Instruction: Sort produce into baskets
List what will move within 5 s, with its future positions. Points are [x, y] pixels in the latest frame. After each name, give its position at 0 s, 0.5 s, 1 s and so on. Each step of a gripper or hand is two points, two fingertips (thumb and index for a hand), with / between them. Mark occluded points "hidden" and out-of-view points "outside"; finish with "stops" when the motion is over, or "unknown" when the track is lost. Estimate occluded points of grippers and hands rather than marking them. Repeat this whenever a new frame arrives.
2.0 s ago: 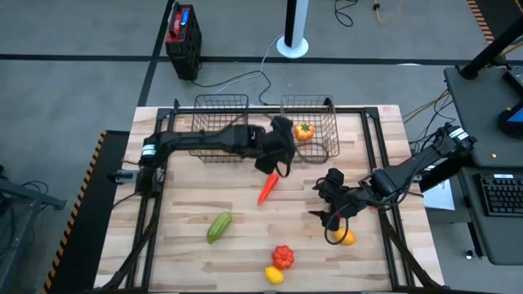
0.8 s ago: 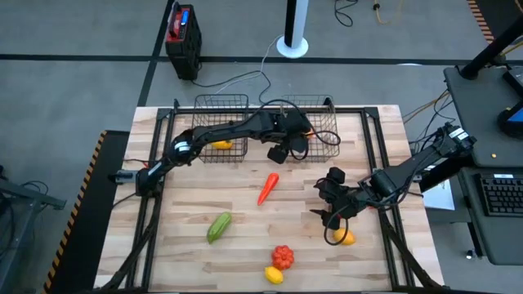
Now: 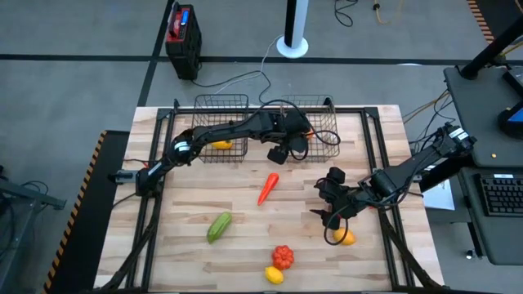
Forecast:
robot's left gripper: [298, 131]/[290, 148] [299, 136]/[290, 153] [306, 152]/[297, 170] [307, 156]/[298, 175] [307, 155]/[299, 175] [308, 151]/[302, 171] stops
robot's right gripper: [311, 209]/[314, 188] [312, 174]/[323, 155] [304, 178]/[313, 158] [303, 180]/[309, 162] [302, 179]/[309, 160] [302, 174]/[310, 155] [303, 169]/[311, 151] stops

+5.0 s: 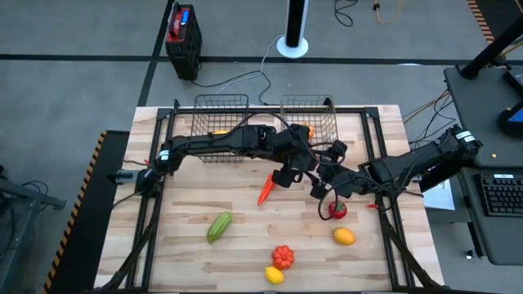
dark red apple: hidden [306, 158] [306, 143] [309, 140] [311, 139] [312, 140] [312, 143] [312, 146] stops
robot's left gripper: [310, 148]/[301, 172] [298, 127]/[291, 152] [276, 123]/[273, 150] [267, 140]/[264, 169] [251, 160]/[250, 191] [235, 168]/[236, 197] [229, 162]/[229, 192] [229, 163]/[230, 192] [230, 165]/[231, 194] [231, 166]/[231, 195] [237, 172]/[238, 200]
robot's right gripper: [303, 167]/[311, 151] [304, 165]/[312, 150] [305, 152]/[313, 139] [311, 147]/[313, 132] [315, 145]/[317, 131] [318, 147]/[319, 134] [317, 151]/[318, 137] [317, 153]/[318, 138] [319, 149]/[320, 134] [309, 139]/[313, 126] [303, 133]/[305, 130]

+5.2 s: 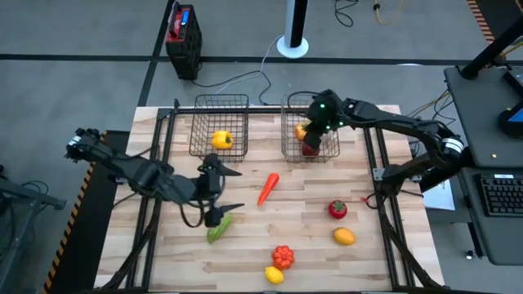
orange carrot: [268, 188] [268, 188] [268, 188] [268, 188] [268, 188] hidden [268, 189] [268, 189] [268, 189] [264, 174] [255, 157]
robot's left gripper: [243, 175]/[245, 203] [250, 180]/[258, 203] [253, 184]/[265, 204] [260, 180]/[272, 198] [255, 176]/[267, 193] [260, 175]/[273, 191] [262, 179]/[273, 194] [264, 185]/[272, 195] [268, 190]/[270, 193] [256, 180]/[258, 184] [245, 143]/[247, 148]
robot's right gripper: [305, 129]/[306, 128] [308, 147]/[308, 146] [315, 195]/[315, 195] stops

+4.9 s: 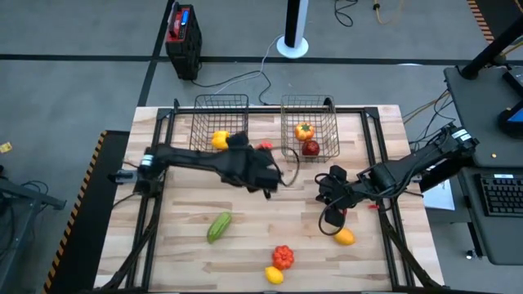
orange carrot: [259, 159] [240, 147] [222, 135] [206, 126] [205, 127] [205, 127] [205, 126] [207, 133] [208, 145] stops
robot's left gripper: [250, 150]/[252, 155] [218, 125]/[222, 128] [205, 129]/[209, 131] [203, 128]/[207, 129] [202, 127]/[206, 129] [202, 127]/[207, 130] [203, 127]/[208, 130] [203, 127]/[210, 131] [205, 128]/[213, 134] [229, 145]/[235, 154] [234, 172]/[239, 183]
robot's right gripper: [317, 199]/[317, 199] [316, 197]/[316, 197] [313, 197]/[313, 197] [313, 197]/[313, 197] [313, 197]/[313, 197] [313, 197]/[313, 197] [313, 197]/[313, 197] [313, 197]/[313, 197] [313, 197]/[313, 197] [320, 206]/[320, 206] [344, 209]/[344, 209]

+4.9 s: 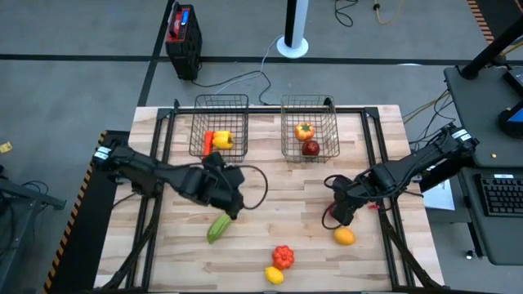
red tomato with green stem: [337, 210] [337, 210] hidden hidden hidden [339, 210] [348, 212] [355, 214] [358, 215] stops
hand on the right: outside [26, 230]/[37, 227] [70, 139]/[78, 145] [45, 52]/[56, 58] outside outside outside outside outside outside outside
robot's right gripper: [342, 207]/[342, 207] [343, 210]/[347, 206] [334, 209]/[346, 199] [334, 210]/[345, 201] [332, 212]/[343, 203] [328, 216]/[339, 206] [327, 216]/[336, 203] [333, 210]/[341, 197] [355, 219]/[365, 206] [354, 220]/[365, 207] [349, 219]/[361, 207]

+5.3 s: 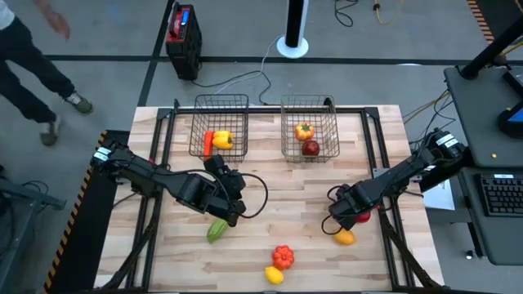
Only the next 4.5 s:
red tomato with green stem: [361, 214] [355, 213] [332, 210] [304, 212] [300, 214] [301, 222] [300, 225] [302, 226] [304, 228] [306, 229]
hand on the left: [58, 33]/[67, 39] [66, 34]/[77, 33] [80, 97]/[92, 99] outside outside outside outside outside outside outside
robot's left gripper: [238, 171]/[243, 181] [238, 171]/[243, 181] [238, 171]/[243, 181] [249, 179]/[253, 190] [278, 209]/[277, 222] [285, 209]/[284, 227] [287, 213]/[286, 234] [289, 218]/[287, 238] [303, 222]/[303, 241] [304, 213]/[306, 235]
robot's right gripper: [352, 218]/[364, 206] [352, 217]/[361, 206] [326, 215]/[335, 204] [293, 210]/[295, 197] [311, 217]/[300, 202] [312, 227]/[297, 212] stops

